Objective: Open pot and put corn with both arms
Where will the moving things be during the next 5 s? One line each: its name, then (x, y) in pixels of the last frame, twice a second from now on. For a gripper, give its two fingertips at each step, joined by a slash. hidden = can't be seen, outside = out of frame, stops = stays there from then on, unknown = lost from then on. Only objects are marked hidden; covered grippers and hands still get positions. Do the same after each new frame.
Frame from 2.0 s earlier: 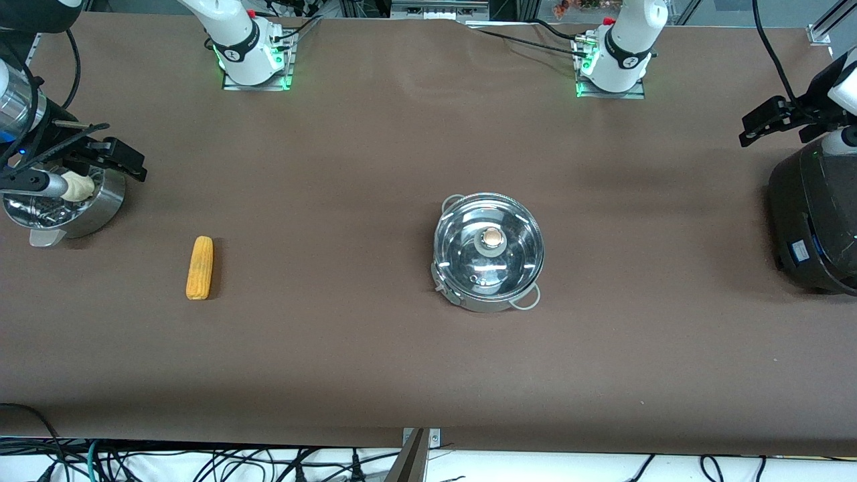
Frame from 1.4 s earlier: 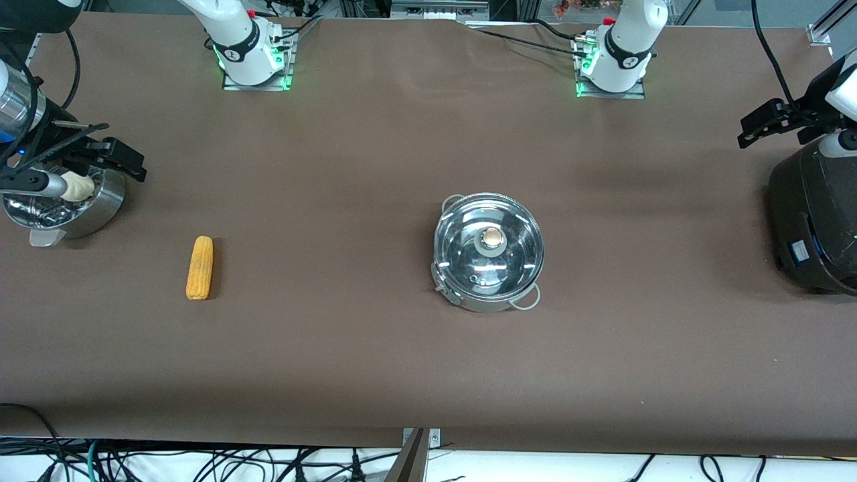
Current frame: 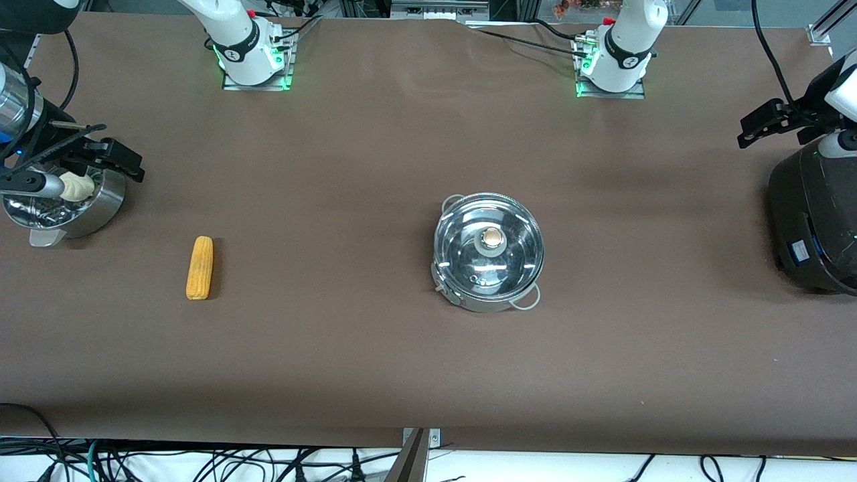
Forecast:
yellow corn cob: (200, 268) (200, 268) (200, 268) (200, 268) (200, 268) (200, 268) (200, 268) (200, 268) (200, 268) (186, 269) (166, 266)
robot's left gripper: (742, 142)/(797, 139) (741, 142)/(796, 139) (740, 142)/(796, 139) (738, 150)/(793, 148) (724, 164)/(777, 162) (680, 168)/(730, 170) (589, 192)/(634, 188) (515, 203)/(557, 200) (483, 217)/(524, 217) (475, 228)/(515, 229) (470, 235)/(509, 237)
robot's right gripper: (86, 172)/(139, 178) (85, 184)/(137, 184) (106, 210)/(153, 212) (156, 260)/(196, 262) (176, 280)/(211, 280) (178, 277)/(213, 277) (183, 271)/(217, 270) (186, 269)/(215, 267) (194, 270)/(210, 267) (181, 271)/(194, 269) (158, 267)/(173, 264)

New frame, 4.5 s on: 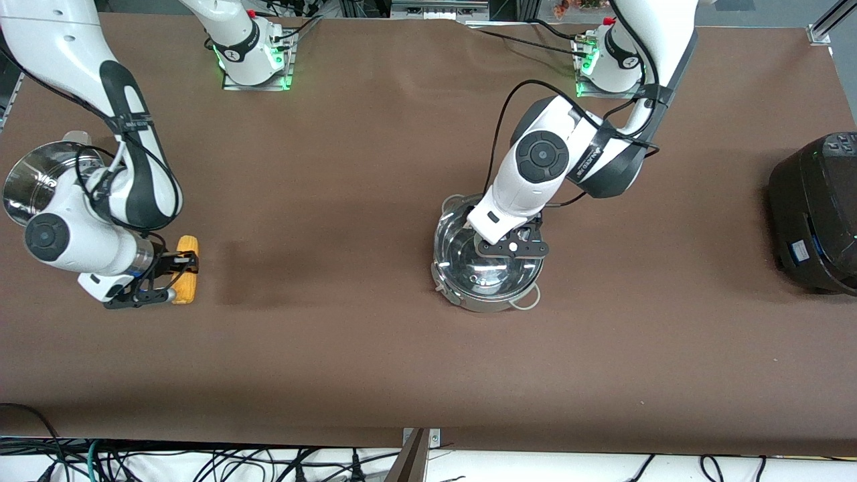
yellow corn cob: (186, 269) (165, 266) (156, 246) (185, 226) (226, 216) (276, 216) (353, 216) (417, 223) (449, 240) (463, 241) (477, 242)
glass pot lid with knob: (490, 245) (490, 245) (490, 245) (490, 245) (500, 242) (543, 239) (610, 237) (660, 241) (668, 258) (660, 264) (651, 269)
robot's left gripper: (475, 228)/(515, 230) (470, 235)/(509, 237) (474, 237)/(504, 238) (479, 239)/(500, 240) (484, 237)/(505, 238) (528, 230)/(551, 231) (609, 230)/(633, 233) (665, 237)/(688, 243) (667, 252)/(688, 258) (653, 264)/(671, 271) (648, 263)/(666, 270)
robot's right gripper: (180, 271)/(194, 269) (158, 267)/(173, 264) (154, 253)/(171, 249) (170, 228)/(188, 225) (232, 217)/(250, 215) (235, 219)/(253, 218) (315, 213)/(333, 213) (424, 219)/(440, 220) (446, 242)/(462, 243) (467, 243)/(482, 243) (473, 241)/(487, 240)

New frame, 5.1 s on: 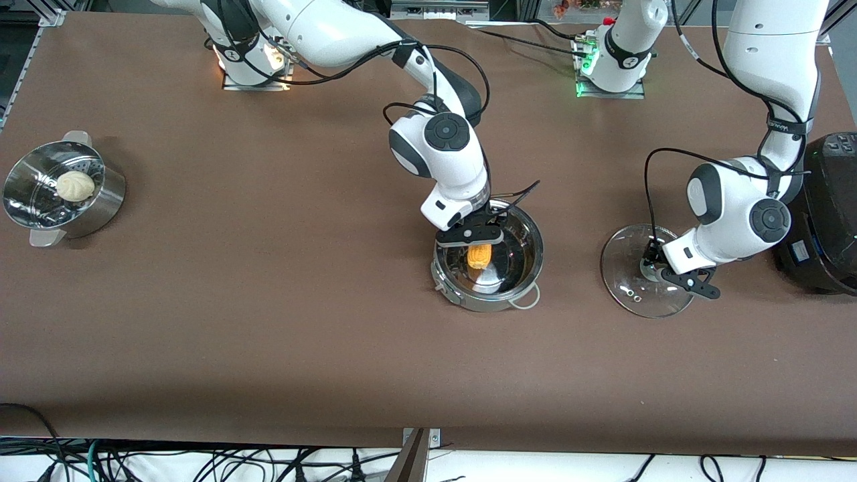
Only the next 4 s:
yellow corn cob: (479, 242) (482, 251) (481, 263) (472, 262) stops
robot's left gripper: (647, 263)/(666, 271) (643, 257)/(677, 271) (669, 234)/(708, 249) (702, 187)/(750, 199) (725, 145)/(783, 148) (729, 164)/(787, 161) stops
robot's right gripper: (474, 240)/(488, 239) (469, 238)/(498, 235) (455, 231)/(496, 227) (374, 234)/(422, 233) (246, 228)/(299, 229) (108, 231)/(161, 235) (55, 224)/(109, 234) (39, 178)/(85, 186) (69, 151)/(121, 157)

